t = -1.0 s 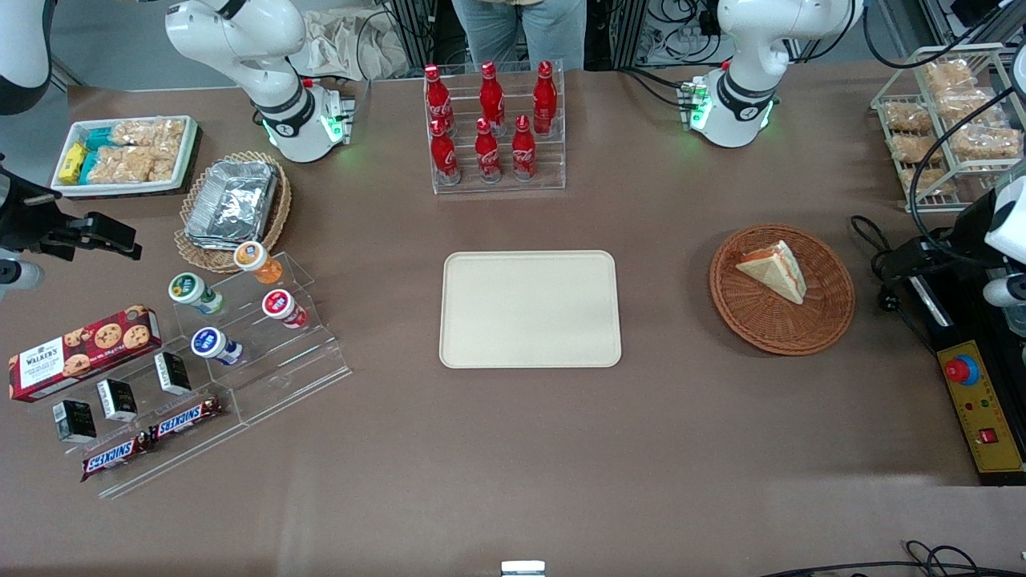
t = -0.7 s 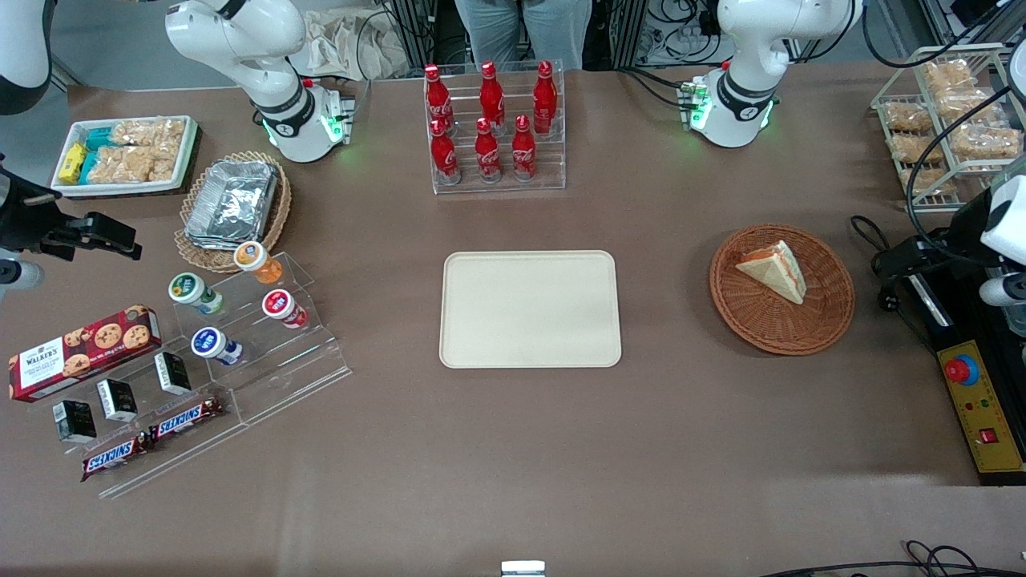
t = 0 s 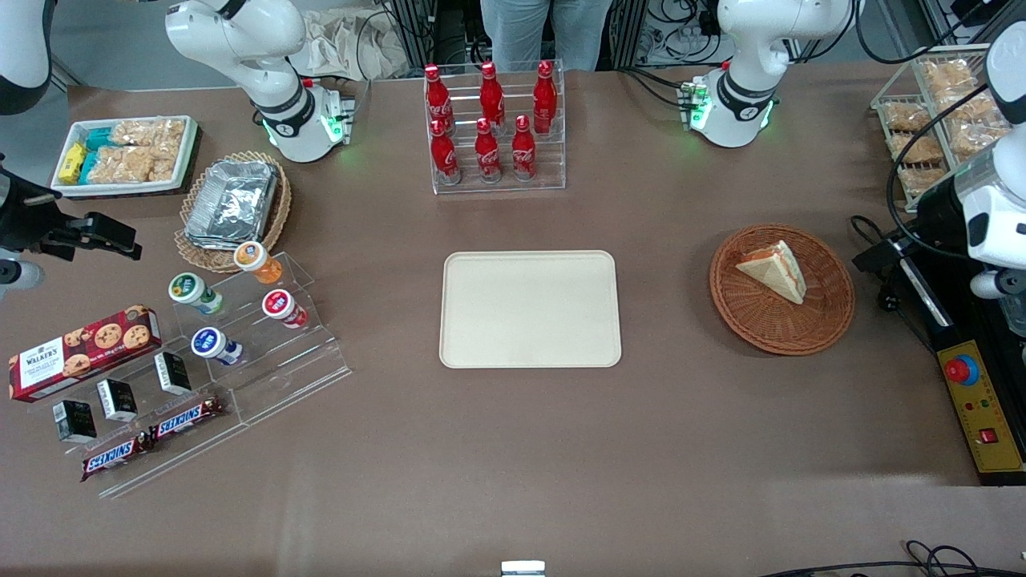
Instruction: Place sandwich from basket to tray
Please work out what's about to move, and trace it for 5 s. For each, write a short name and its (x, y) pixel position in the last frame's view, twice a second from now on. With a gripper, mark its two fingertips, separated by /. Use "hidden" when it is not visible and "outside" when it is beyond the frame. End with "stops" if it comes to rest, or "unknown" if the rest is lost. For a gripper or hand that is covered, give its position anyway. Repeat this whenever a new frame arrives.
gripper: (861, 267)/(908, 237) (840, 234)/(882, 202) (818, 229)/(852, 195) (803, 245)/(833, 212) (780, 263)/(807, 232) (773, 271)/(798, 239) (763, 273)/(787, 241) (760, 278)/(783, 247) (761, 279)/(783, 250) (767, 272)/(775, 260) (778, 270)/(784, 262)

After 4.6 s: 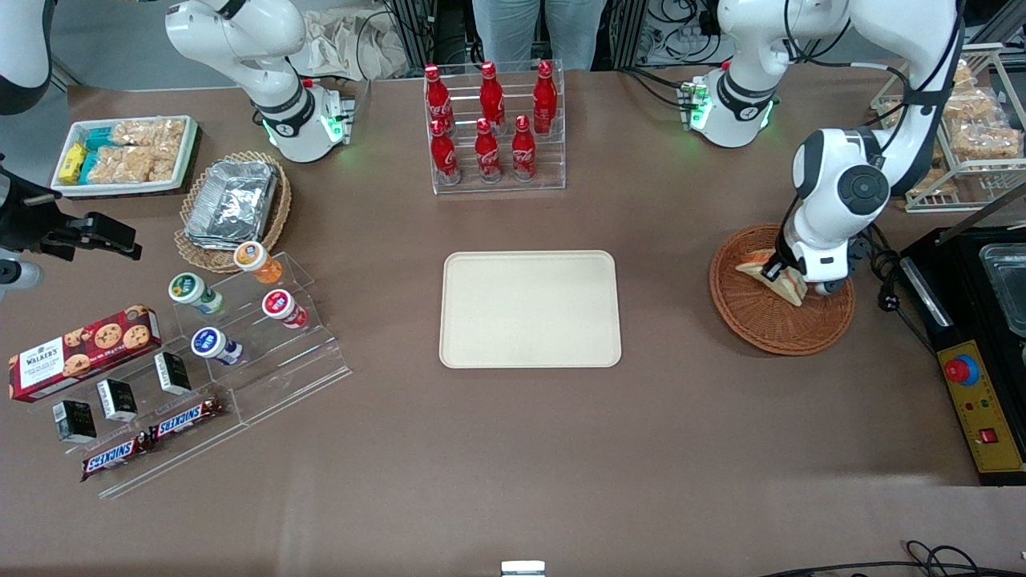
triangular sandwich: (774, 274) (781, 275) (788, 275) (766, 273) (708, 270) (654, 281) (615, 304) (591, 321) (593, 317) (588, 309) (588, 309)
gripper: (768, 271)/(775, 262) (783, 269)/(789, 261) (790, 267)/(797, 260) (778, 256)/(788, 251) (702, 249)/(714, 247) (647, 251)/(659, 251) (601, 270)/(612, 270) (589, 300)/(599, 301) (590, 296)/(599, 297) (583, 293)/(598, 294) (574, 295)/(616, 299)

